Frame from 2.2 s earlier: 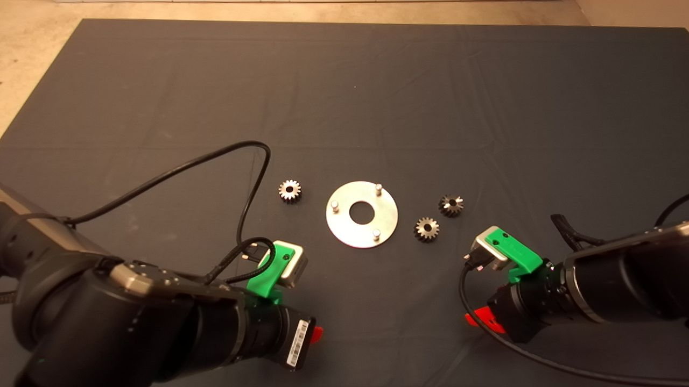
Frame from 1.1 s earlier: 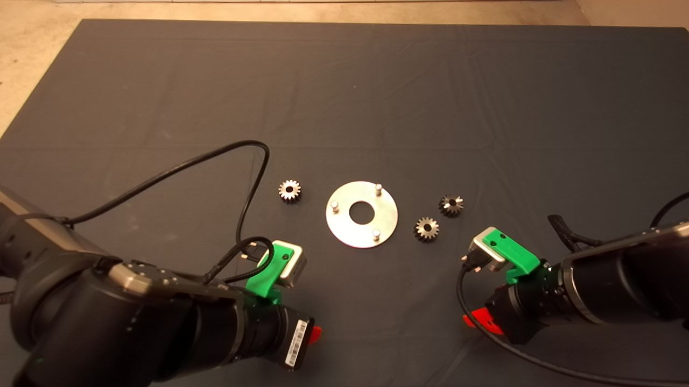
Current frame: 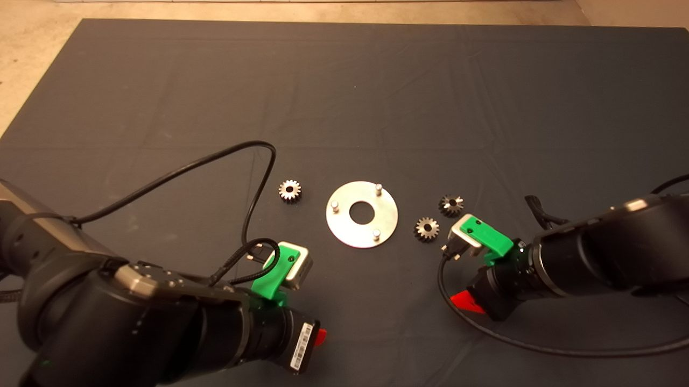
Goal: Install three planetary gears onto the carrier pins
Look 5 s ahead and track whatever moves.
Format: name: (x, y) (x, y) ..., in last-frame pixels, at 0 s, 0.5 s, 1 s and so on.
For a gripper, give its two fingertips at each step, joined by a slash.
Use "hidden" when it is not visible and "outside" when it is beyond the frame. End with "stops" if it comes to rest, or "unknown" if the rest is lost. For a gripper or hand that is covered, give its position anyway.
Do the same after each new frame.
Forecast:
robot's right gripper: (455, 297)/(479, 273) (448, 275)/(472, 253) (441, 259)/(464, 237) (438, 248)/(461, 227) (436, 242)/(460, 222) (429, 241)/(453, 220) (421, 242)/(445, 222) (418, 237)/(442, 218) (419, 239)/(440, 223) stops

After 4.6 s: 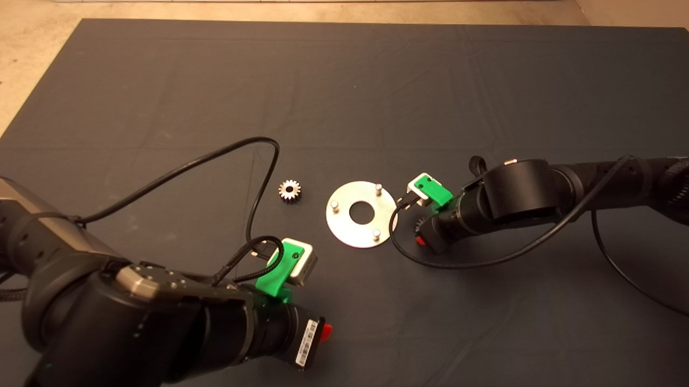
silver planetary gear: (427, 229) (427, 229) (429, 231) (430, 233) (433, 235) (414, 230) (387, 233) (375, 229) stops
robot's right gripper: (421, 237)/(437, 225) (421, 235)/(435, 224) (421, 234)/(434, 224) (426, 240)/(438, 230) (431, 246)/(443, 234) (411, 240)/(424, 227) (381, 242)/(393, 228) (368, 238)/(380, 224) stops

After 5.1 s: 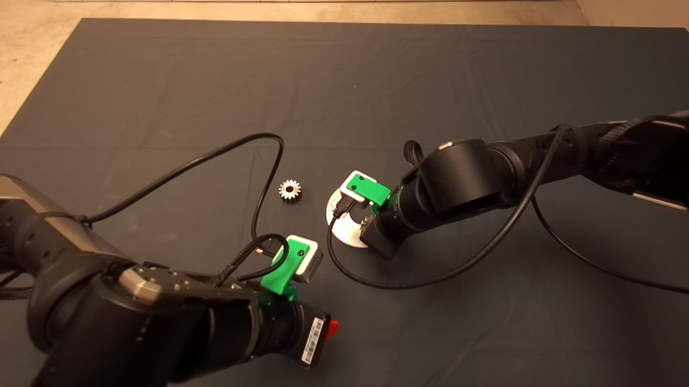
robot's left gripper: (299, 311)/(330, 324) (299, 311)/(329, 324) (298, 310)/(329, 323) (297, 310)/(327, 322) (294, 308)/(324, 320) (292, 307)/(322, 319) (289, 306)/(320, 318) stops

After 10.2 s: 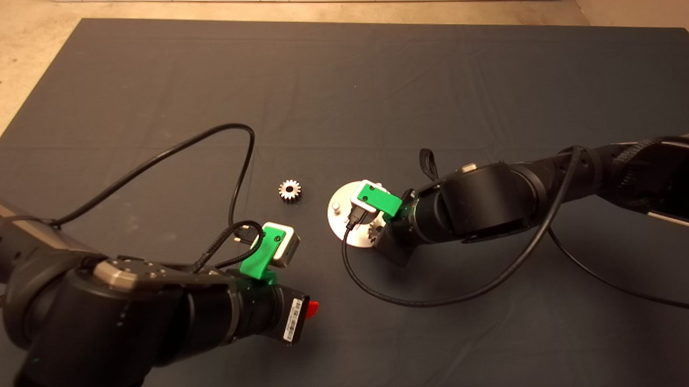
robot's right gripper: (377, 241)/(386, 226) (380, 241)/(389, 227) (380, 241)/(390, 227) (381, 238)/(390, 224) (379, 237)/(388, 223) (379, 237)/(388, 223) (379, 238)/(388, 225) (380, 241)/(390, 227) (378, 244)/(392, 225) (376, 248)/(394, 221) (382, 255)/(404, 227)

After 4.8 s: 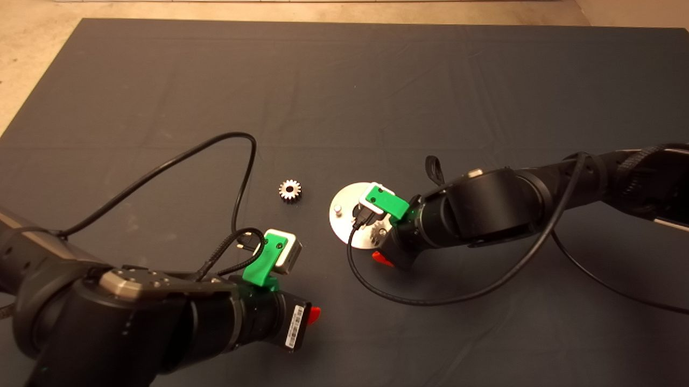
robot's right gripper: (376, 252)/(397, 224) (410, 244)/(433, 219) (455, 231)/(482, 209) (462, 223)/(490, 203) (450, 215)/(476, 198) (444, 214)/(470, 198) (446, 209)/(472, 194) (440, 209)/(466, 194) (440, 211)/(466, 196) (439, 217)/(465, 202) (442, 215)/(465, 202)

